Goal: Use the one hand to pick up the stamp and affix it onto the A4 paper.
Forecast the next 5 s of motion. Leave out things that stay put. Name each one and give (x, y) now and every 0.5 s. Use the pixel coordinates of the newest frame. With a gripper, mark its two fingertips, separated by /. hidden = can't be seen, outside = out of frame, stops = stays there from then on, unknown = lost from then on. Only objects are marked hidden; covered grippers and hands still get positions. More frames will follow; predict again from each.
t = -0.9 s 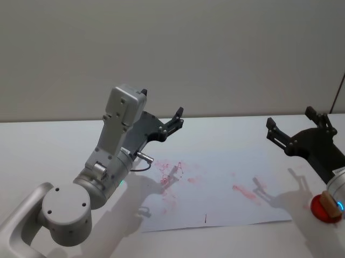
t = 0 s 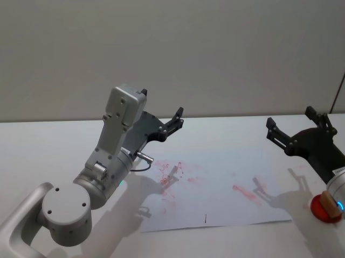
wooden stamp: (331, 204) (331, 204) (331, 204) (331, 204) (332, 204) (332, 203) (331, 203) (329, 199) (305, 178) (275, 177) (258, 185)
robot's right gripper: (269, 123)/(305, 112) (279, 126)/(316, 116) (320, 155)/outside (324, 179)/outside (322, 200)/outside (320, 209)/outside (325, 209)/(339, 204) (327, 205)/(334, 202) (302, 181)/(309, 177) (272, 185)/(279, 181) (255, 194)/(260, 190)

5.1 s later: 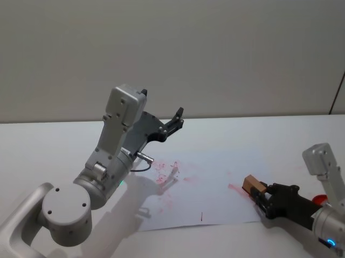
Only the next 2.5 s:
wooden stamp: (254, 187) (256, 171) (277, 153) (312, 165) (325, 180) (328, 192)
robot's right gripper: (253, 194)/(258, 190) (251, 183)/(257, 179) (280, 144)/(286, 141) (314, 167)/(321, 164) (325, 188)/(332, 185) (328, 197)/(335, 193)

